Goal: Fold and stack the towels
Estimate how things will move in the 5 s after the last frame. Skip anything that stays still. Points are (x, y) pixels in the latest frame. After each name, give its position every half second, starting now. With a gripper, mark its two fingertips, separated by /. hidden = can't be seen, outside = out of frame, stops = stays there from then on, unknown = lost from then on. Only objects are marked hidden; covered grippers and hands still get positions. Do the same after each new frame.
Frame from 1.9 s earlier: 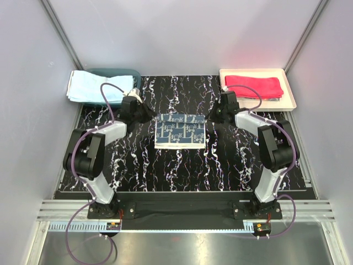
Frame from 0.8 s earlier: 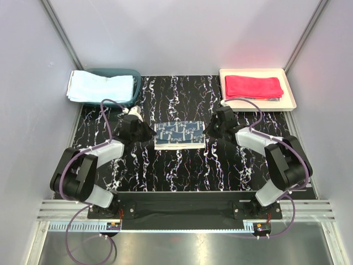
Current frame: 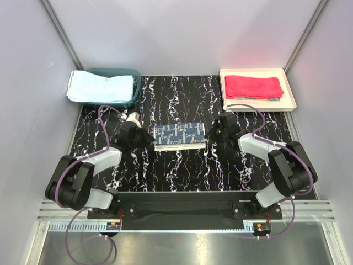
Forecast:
navy patterned towel: (180, 136) (180, 137) (180, 137) (180, 137) (180, 139) (180, 139) (180, 139) (180, 139) (183, 137) (196, 120) (215, 93)
robot's left gripper: (154, 139)/(154, 139) (154, 144)/(155, 143) (149, 142)/(154, 140) (160, 136)/(163, 136) (159, 144)/(161, 144) (158, 144)/(161, 144) (158, 145)/(161, 144) (158, 144)/(161, 144) (161, 128)/(163, 127) (144, 123)/(148, 123) (140, 132)/(144, 133)
robot's right gripper: (206, 137)/(206, 137) (206, 140)/(206, 140) (208, 140)/(212, 142) (201, 133)/(203, 134) (201, 141)/(204, 142) (202, 130)/(208, 132) (199, 137)/(209, 139) (198, 139)/(203, 139) (202, 138)/(202, 138) (211, 109)/(211, 109) (231, 83)/(231, 83)

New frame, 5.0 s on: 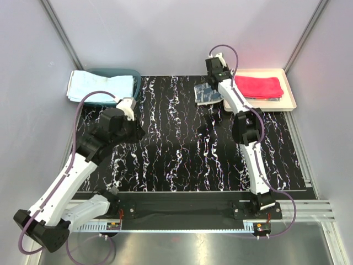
navy patterned towel: (217, 91) (228, 82) (237, 76) (246, 76) (251, 83) stops
light blue towel: (100, 88) (100, 88) (100, 88) (100, 88) (100, 88) (100, 88) (100, 88) (100, 88) (100, 88) (111, 89) (143, 92)
robot's left gripper: (140, 132)/(144, 133) (138, 134)/(142, 135) (136, 134)/(140, 134) (136, 134)/(140, 134) (136, 134)/(140, 134) (136, 134)/(140, 134) (128, 130)/(132, 130) (119, 113)/(128, 111) (112, 93)/(118, 88) (114, 90)/(115, 89) (115, 71)/(115, 71)
robot's right gripper: (232, 81)/(232, 81) (245, 70)/(245, 70) (255, 69)/(255, 69) (264, 69)/(264, 69) (265, 79)/(282, 78) (258, 71)/(275, 73) (235, 74)/(252, 81) (220, 113)/(235, 119) (215, 113)/(229, 118) (213, 116)/(227, 121) (211, 117)/(226, 123)

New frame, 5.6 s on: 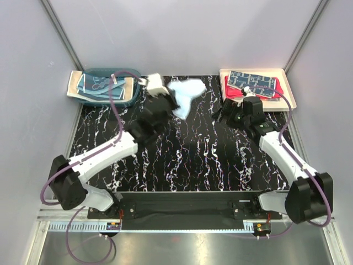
light blue towel: (183, 96) (200, 146) (200, 146) (200, 146) (200, 146) (200, 146) (200, 146) (200, 145) (192, 140) (189, 134) (188, 126)
robot's left gripper: (171, 90)/(171, 90) (178, 126)/(188, 125) (163, 145)/(170, 144) (168, 151)/(174, 149) (169, 151)/(174, 149) (167, 152)/(173, 151) (169, 152)/(171, 152) (168, 147)/(168, 147) (155, 118)/(155, 118) (144, 107)/(144, 107) (139, 104)/(139, 104)
robot's right gripper: (213, 116)/(228, 122) (223, 130)/(238, 137) (214, 160)/(225, 165) (207, 165)/(216, 170) (207, 162)/(213, 167) (211, 166)/(212, 167) (216, 165)/(216, 165) (219, 158)/(220, 158) (223, 113)/(224, 113) (227, 90)/(228, 90) (230, 84)/(231, 84)

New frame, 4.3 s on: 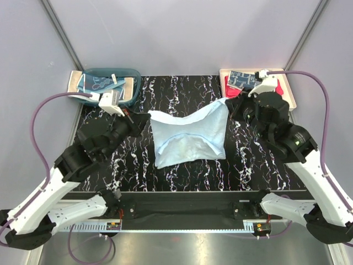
light blue towel: (189, 136) (189, 133) (187, 119) (186, 107) (183, 102) (183, 104) (180, 103) stops
robot's left gripper: (149, 114)/(149, 114) (140, 103)/(140, 103) (133, 92)/(133, 92) (118, 71)/(118, 71) (120, 48)/(120, 48) (137, 32)/(137, 32) (137, 40)/(137, 40) (146, 87)/(146, 87) (147, 76)/(147, 76) (144, 67)/(144, 67) (144, 80)/(144, 80)
robot's right gripper: (226, 101)/(227, 101) (229, 85)/(230, 85) (238, 75)/(239, 75) (251, 53)/(252, 52) (236, 28)/(237, 28) (216, 29)/(217, 29) (210, 37)/(211, 37) (207, 78)/(207, 78) (207, 56)/(208, 56) (208, 62)/(209, 62) (207, 70)/(207, 70)

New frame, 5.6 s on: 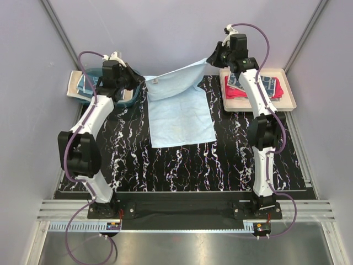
light blue towel: (179, 104) (179, 106) (180, 111) (180, 115) (180, 117) (180, 118) (180, 120) (180, 120) (180, 122) stops
robot's left gripper: (143, 78)/(143, 78) (141, 77)/(141, 77) (141, 85)/(141, 85) (149, 111)/(149, 111) (150, 129)/(150, 129) (150, 131)/(150, 131) (150, 139)/(150, 139) (151, 133)/(151, 133) (153, 149)/(153, 149) (153, 150)/(153, 150) (153, 146)/(153, 146)
robot's right gripper: (208, 60)/(208, 60) (208, 62)/(209, 62) (207, 78)/(208, 78) (207, 104)/(207, 104) (208, 127)/(209, 127) (210, 127)/(211, 127) (212, 128)/(212, 128) (212, 118)/(212, 118) (213, 141)/(214, 141) (213, 144)/(213, 144) (216, 139)/(217, 139)

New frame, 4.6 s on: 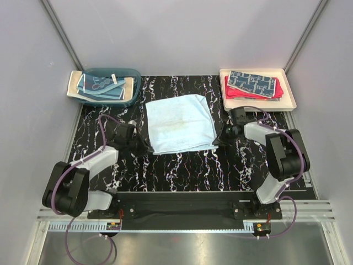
light blue towel: (180, 124) (181, 125) (183, 127) (183, 127) (183, 127) (182, 130) (181, 138) (180, 145) stops
robot's left gripper: (153, 150)/(153, 150) (153, 147)/(153, 147) (148, 155)/(155, 151) (147, 152)/(156, 147) (155, 149)/(155, 148) (152, 145)/(152, 145) (142, 172)/(148, 169) (153, 147)/(158, 146) (193, 163)/(196, 163) (197, 169)/(201, 170) (198, 169)/(201, 170)
robot's right gripper: (213, 144)/(214, 144) (216, 141)/(217, 141) (214, 147)/(220, 150) (215, 144)/(222, 148) (216, 144)/(218, 145) (218, 148)/(218, 148) (215, 170)/(220, 173) (210, 122)/(213, 124) (206, 120)/(208, 122) (205, 119)/(208, 121) (207, 122)/(207, 122)

